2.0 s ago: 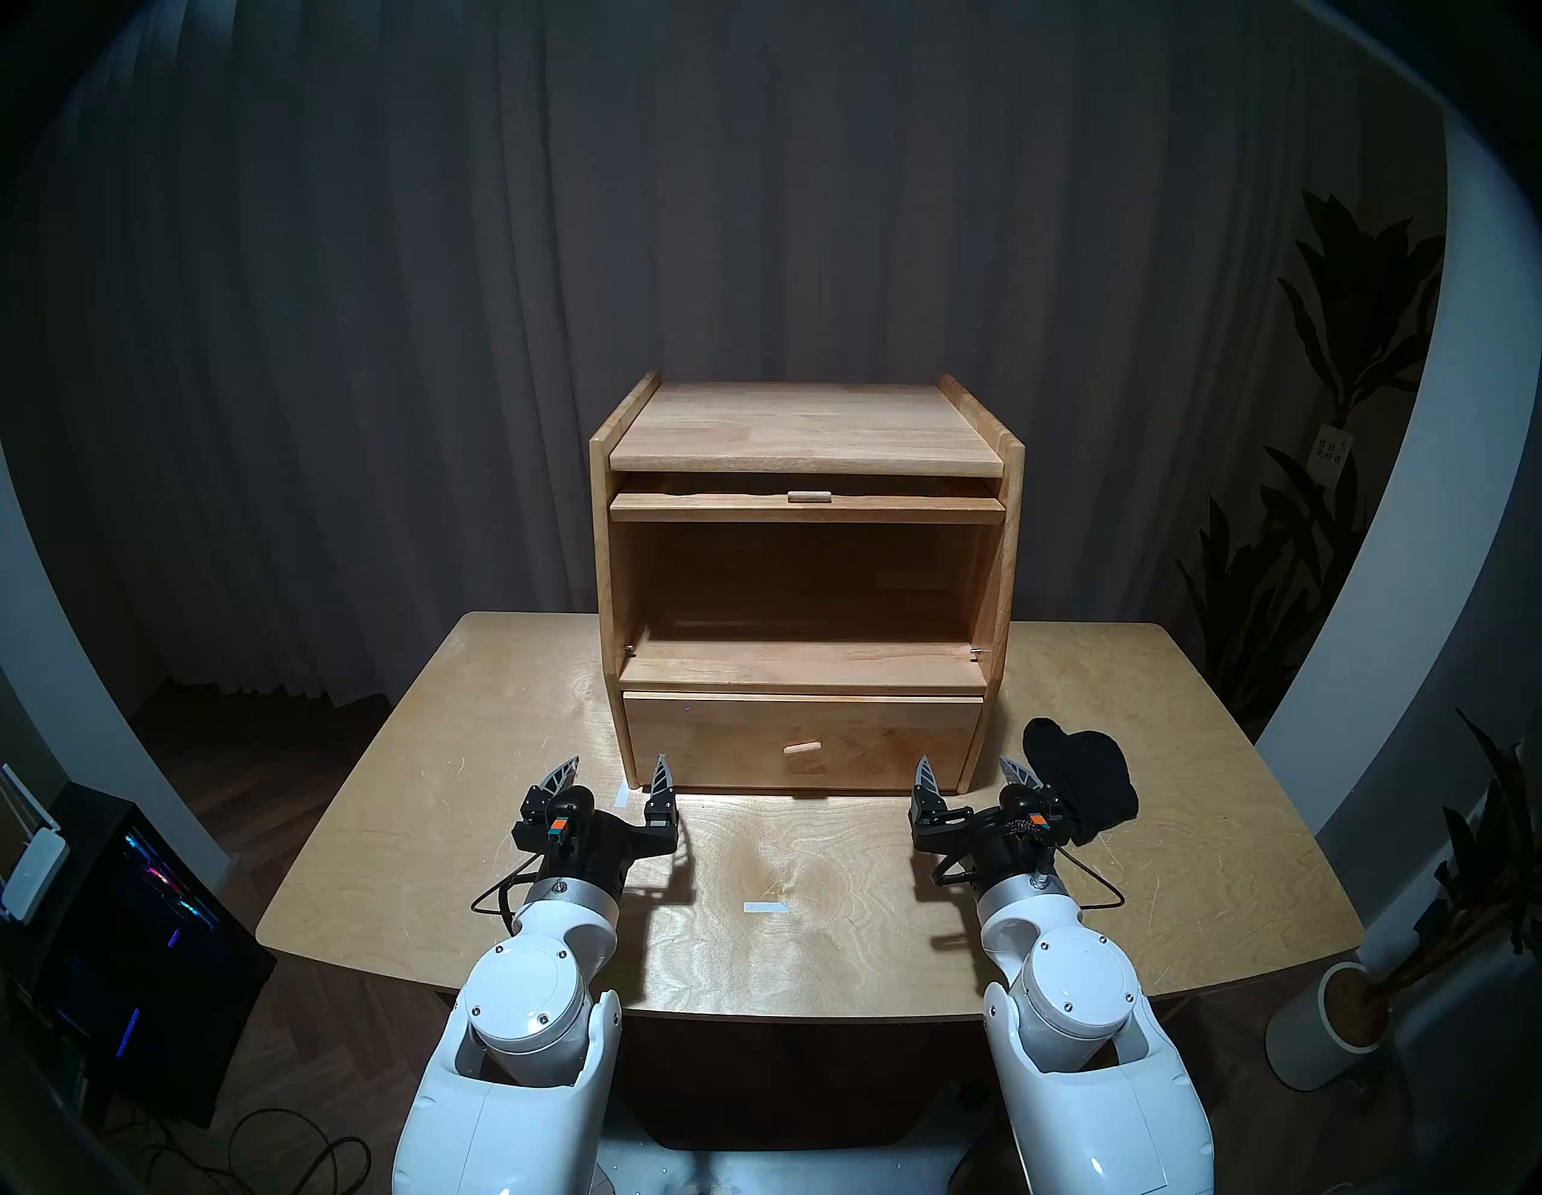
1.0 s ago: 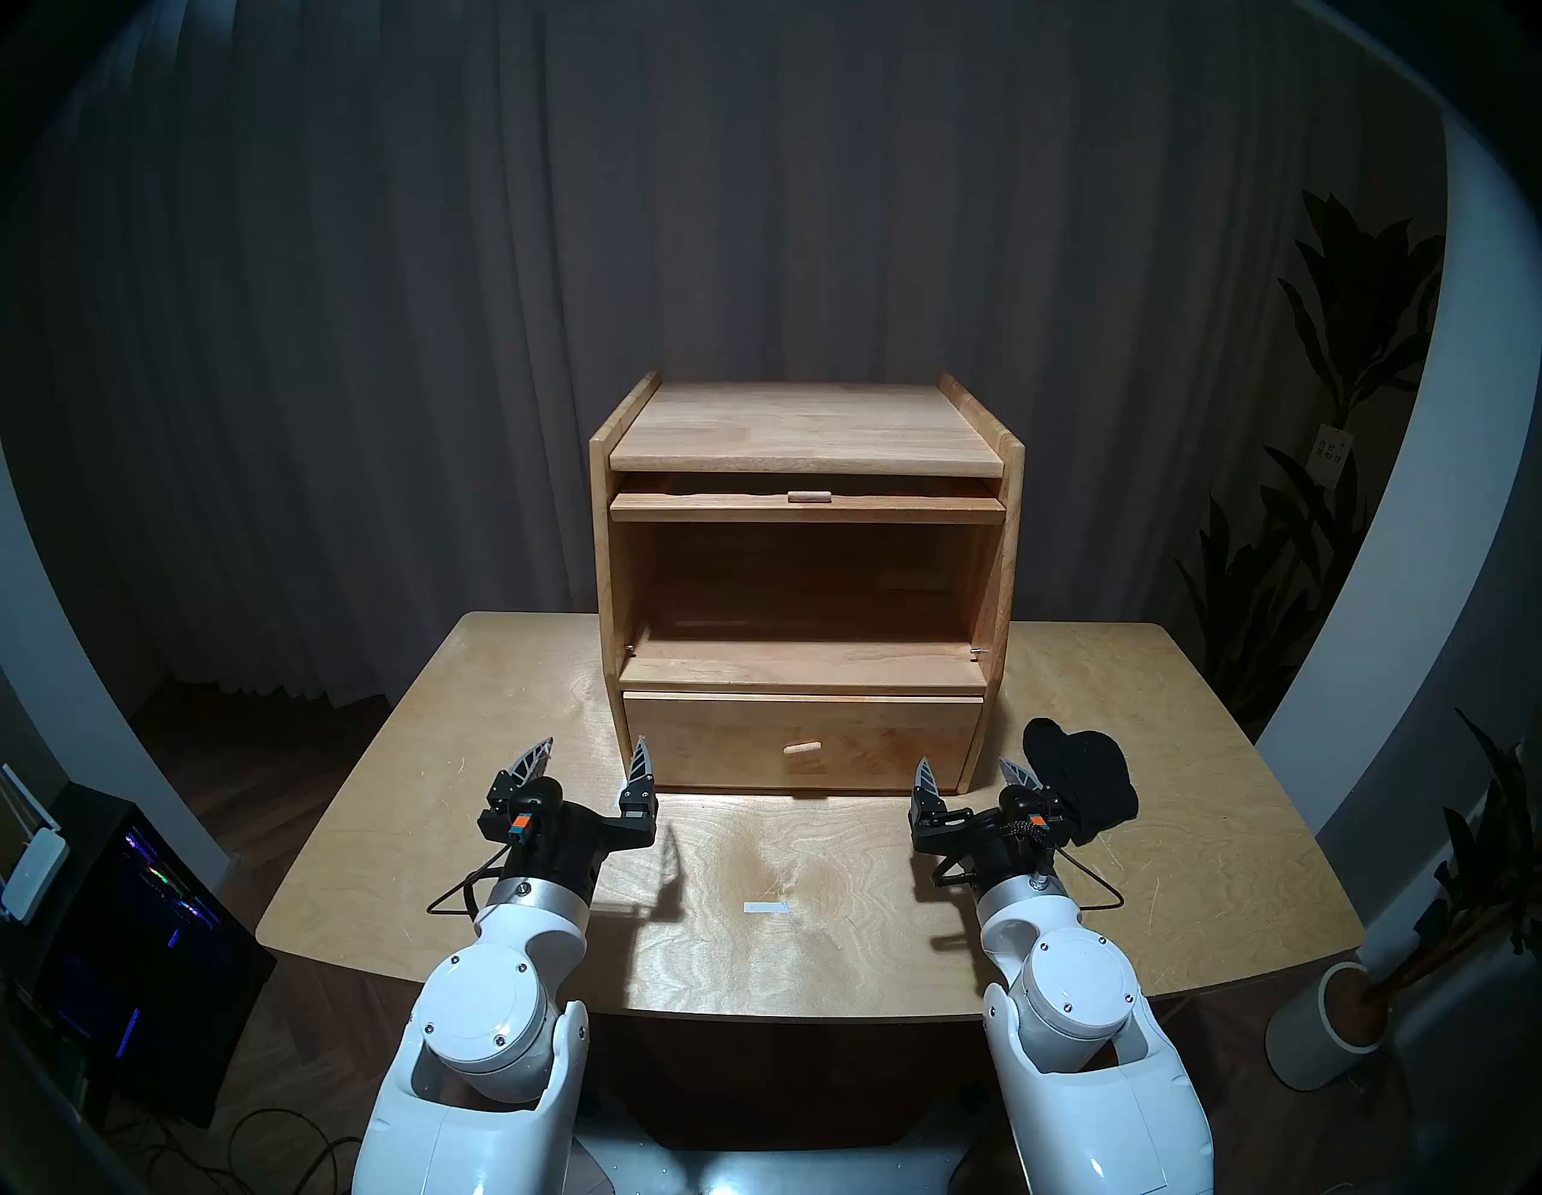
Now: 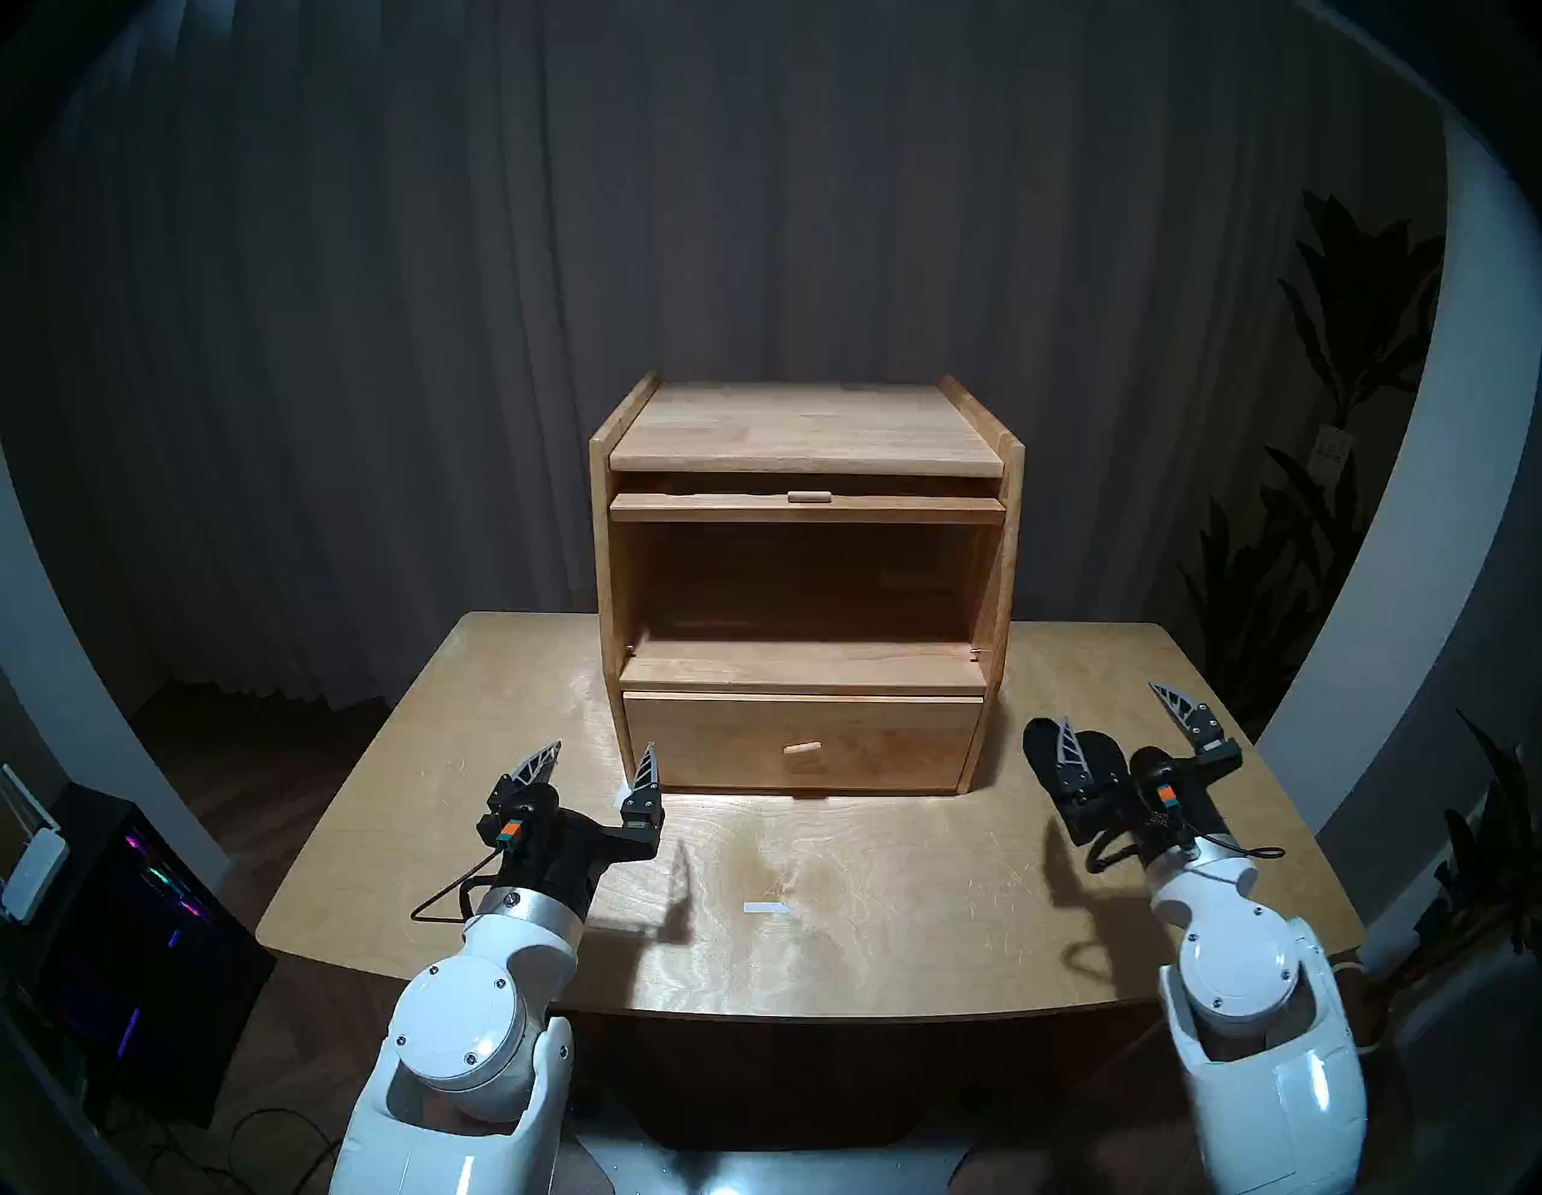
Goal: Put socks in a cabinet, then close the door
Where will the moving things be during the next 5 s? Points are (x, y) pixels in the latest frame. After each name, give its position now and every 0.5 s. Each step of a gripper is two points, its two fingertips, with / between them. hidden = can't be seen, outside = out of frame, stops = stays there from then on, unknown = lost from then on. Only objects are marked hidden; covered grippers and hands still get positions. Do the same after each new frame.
black socks: (1082, 776) (1082, 776) (1082, 776) (1082, 776) (1076, 771) (1062, 761) (1064, 736) (1080, 668) (1076, 566) (1024, 530) (940, 538)
robot's right gripper: (1147, 685)/(1069, 719) (1220, 681)/(1163, 741) (1187, 780)/(1177, 854) (1133, 799)/(1132, 870) (1127, 771)/(1126, 837) (1109, 744)/(1108, 803) (1102, 765)/(1102, 767) (1147, 602)/(1146, 604) (1128, 517)/(1126, 519) (1051, 514)/(1049, 515) (945, 556)/(942, 556)

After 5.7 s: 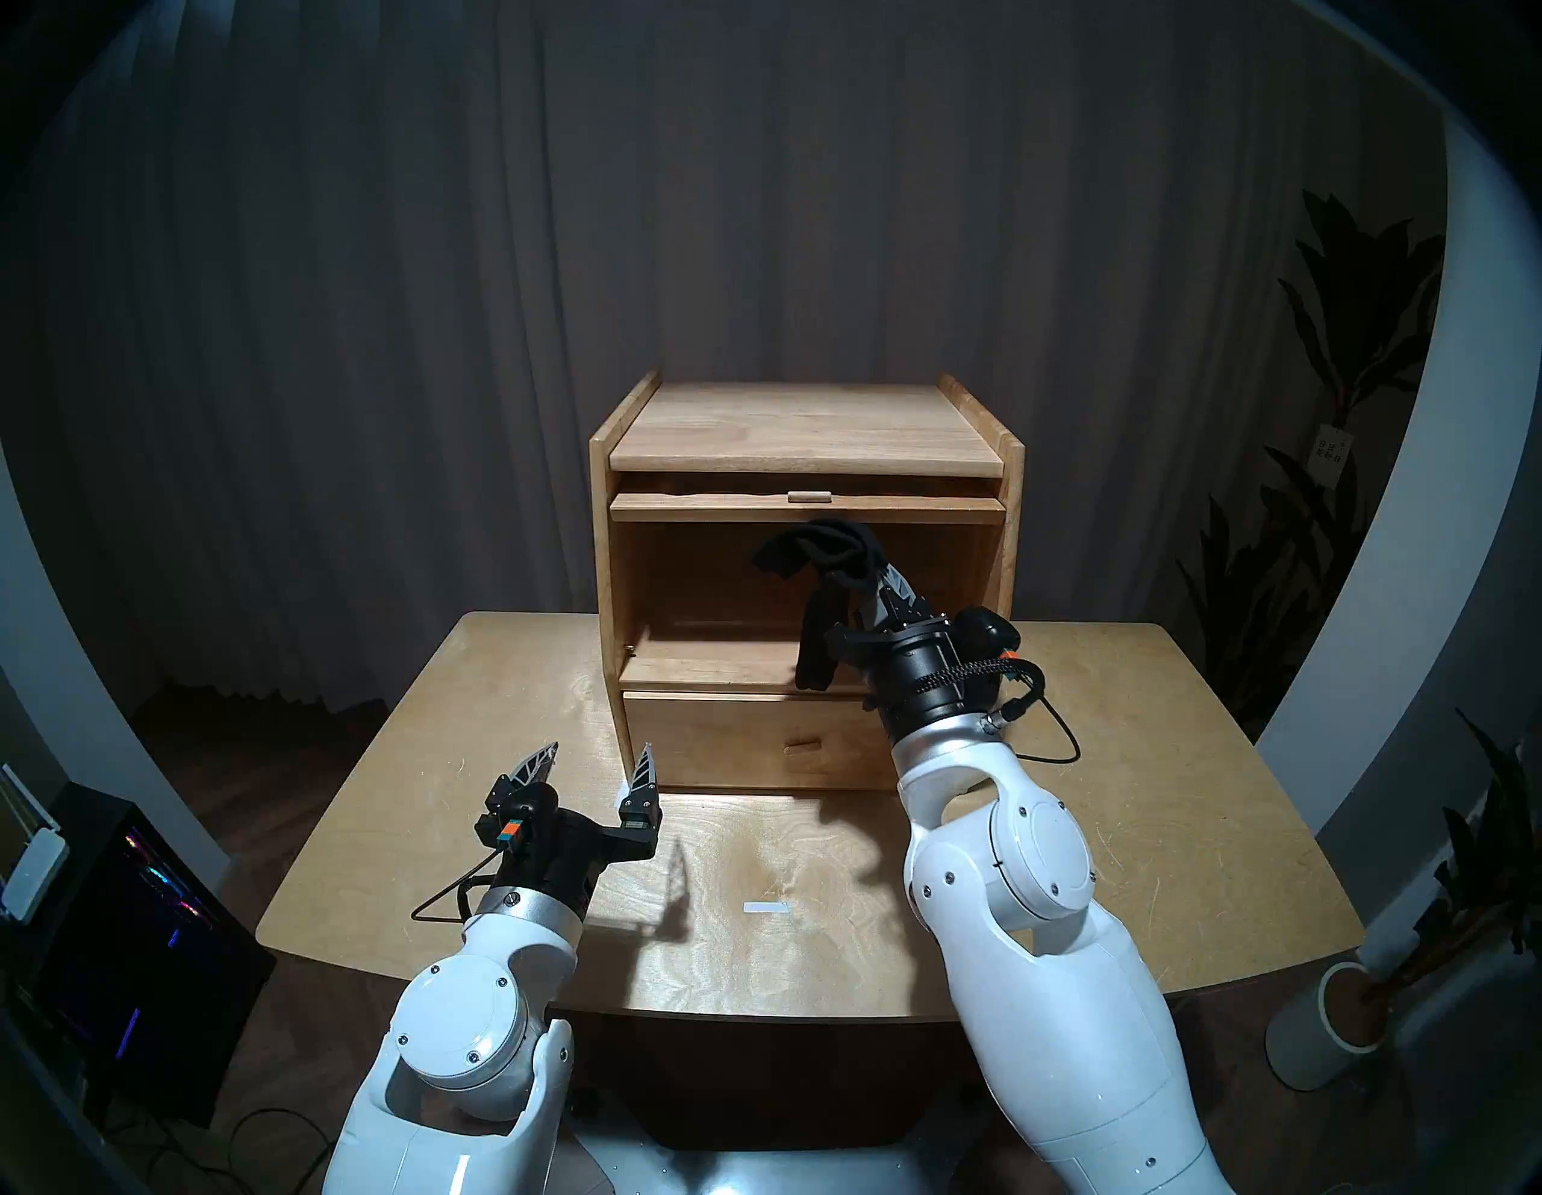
black socks: (822, 549) (826, 590) (824, 572) (819, 567) (802, 571) (810, 583) stops
robot's right gripper: (867, 550)/(865, 549) (870, 589)/(868, 588) (861, 562)/(859, 562) (865, 551)/(863, 551) (866, 523)/(847, 523) (875, 487)/(802, 492) (842, 546)/(768, 555) (789, 599)/(711, 617) (830, 510)/(742, 528) (1041, 327)/(933, 326) (1268, 421)/(1169, 400)

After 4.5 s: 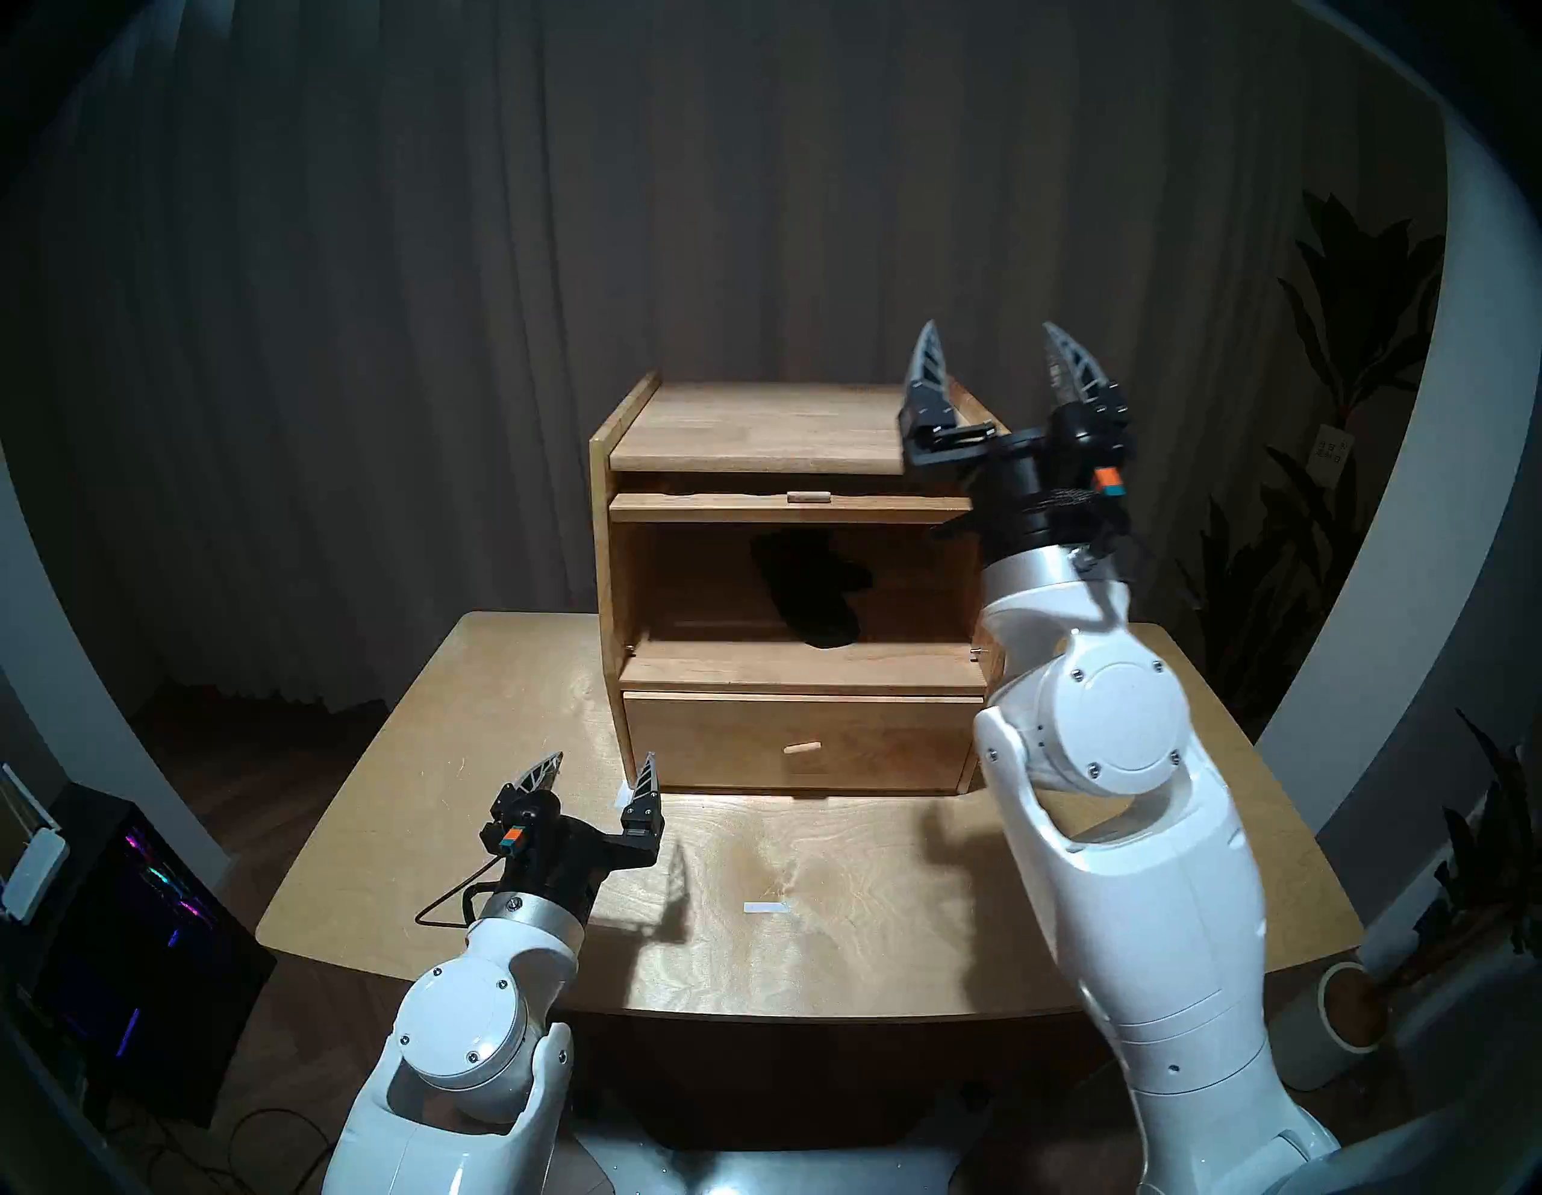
robot's left gripper: (568, 756)/(646, 760) (568, 753)/(646, 757) (575, 737)/(656, 750) (591, 660)/(669, 705) (665, 627)/(711, 701) (653, 583)/(666, 659) (684, 548)/(693, 628) (679, 501)/(705, 579) (667, 484)/(683, 555) (796, 503)/(793, 579) (726, 481)/(717, 562)
robot's right gripper: (1041, 327)/(933, 326) (1268, 421)/(1169, 400) (1316, 636)/(1236, 616) (1316, 674)/(1238, 657) (1312, 685)/(1235, 669) (1309, 687)/(1233, 672) (1307, 684)/(1232, 671) stops

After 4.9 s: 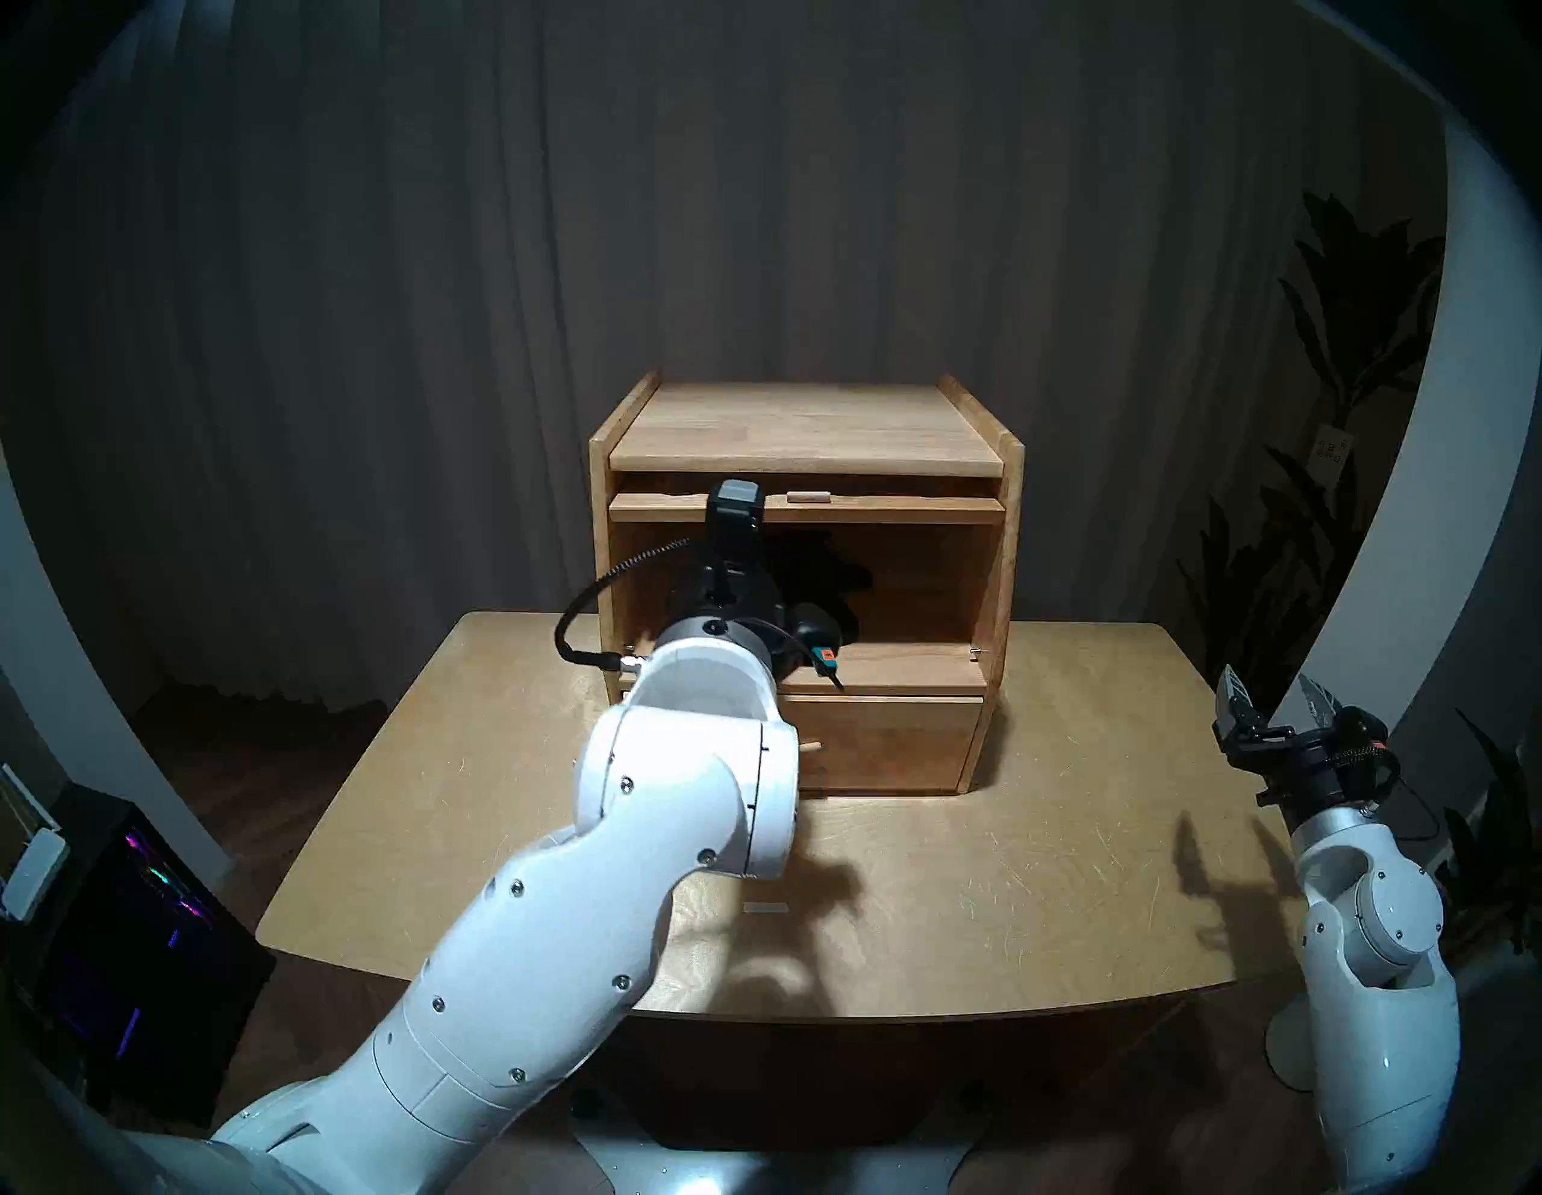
robot's left gripper: (744, 489)/(735, 570) (710, 484)/(709, 565) (710, 484)/(711, 560) (709, 492)/(708, 564) (711, 477)/(711, 549) (712, 486)/(712, 496) (696, 494)/(696, 500) (690, 509)/(690, 514) (686, 532)/(687, 534) (662, 512)/(673, 583) (683, 501)/(688, 575)

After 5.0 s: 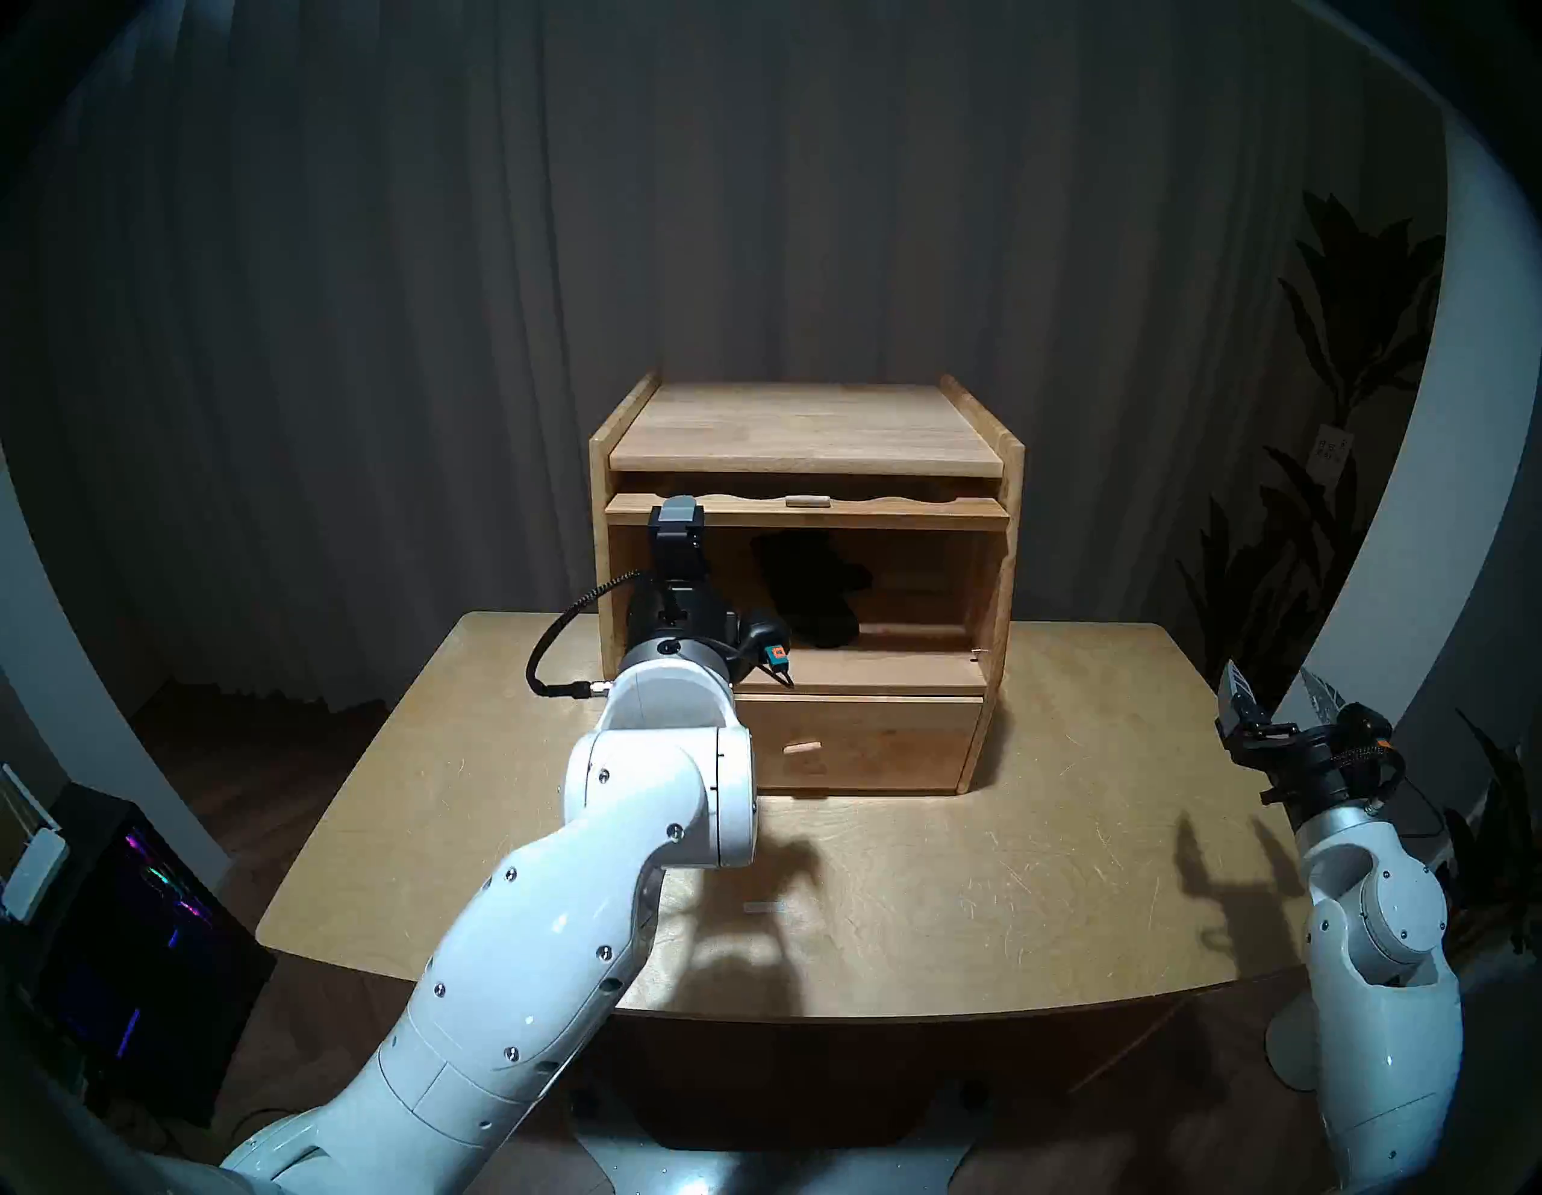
wooden cabinet door with wavy window: (807, 499) (807, 499) (807, 499) (807, 499) (807, 500) (807, 503) (807, 505) (807, 521) (807, 540) (807, 559) (805, 576)
robot's left gripper: (683, 501)/(688, 575) (716, 471)/(718, 542) (736, 484)/(736, 514) (730, 473)/(730, 530) (732, 477)/(731, 534) (732, 472)/(732, 492) (731, 484)/(733, 503) (724, 500)/(725, 520) (726, 549)/(729, 569) (698, 596)/(701, 610) (671, 556)/(714, 639)

